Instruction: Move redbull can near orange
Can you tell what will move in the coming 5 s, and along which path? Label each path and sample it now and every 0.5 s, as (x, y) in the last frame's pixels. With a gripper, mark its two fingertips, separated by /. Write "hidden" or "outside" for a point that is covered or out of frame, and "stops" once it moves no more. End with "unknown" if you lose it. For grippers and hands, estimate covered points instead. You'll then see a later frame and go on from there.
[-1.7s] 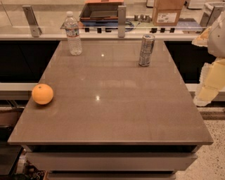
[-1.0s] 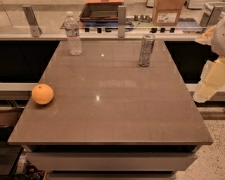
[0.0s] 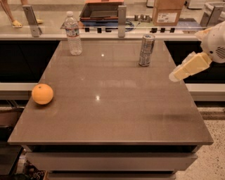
robot gripper with yellow fingers: (172, 78)/(196, 34) (156, 72)/(185, 38) (149, 67)/(181, 37) (147, 62)/(180, 35) (144, 61)/(178, 37) (141, 62)/(173, 41) (137, 62)/(168, 42) (134, 61)/(163, 43) (132, 59)/(159, 43) (131, 56)/(155, 42) (133, 52)/(150, 43)

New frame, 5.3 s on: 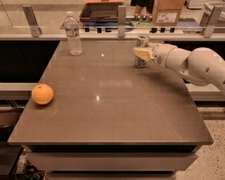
silver Red Bull can: (142, 51) (141, 51) (140, 51) (138, 50) (133, 49) (118, 50) (103, 52) (92, 62) (80, 71) (70, 78) (65, 82)
robot gripper with yellow fingers: (135, 50)/(146, 45) (134, 50)/(144, 45) (133, 50)/(144, 44) (131, 49)/(141, 43) (126, 49)/(137, 42) (111, 51)/(121, 42) (95, 53)/(107, 44) (83, 63)/(95, 53) (71, 73)/(83, 63) (60, 80)/(73, 69) (55, 84)/(68, 72)

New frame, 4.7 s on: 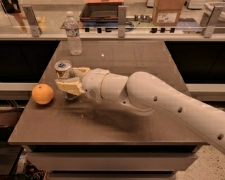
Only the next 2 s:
silver Red Bull can: (67, 80) (64, 82) stops
robot gripper with yellow fingers: (57, 82)/(70, 71) (54, 84)/(67, 73) (53, 85)/(66, 73) (50, 89)/(69, 70) (43, 102)/(77, 64)

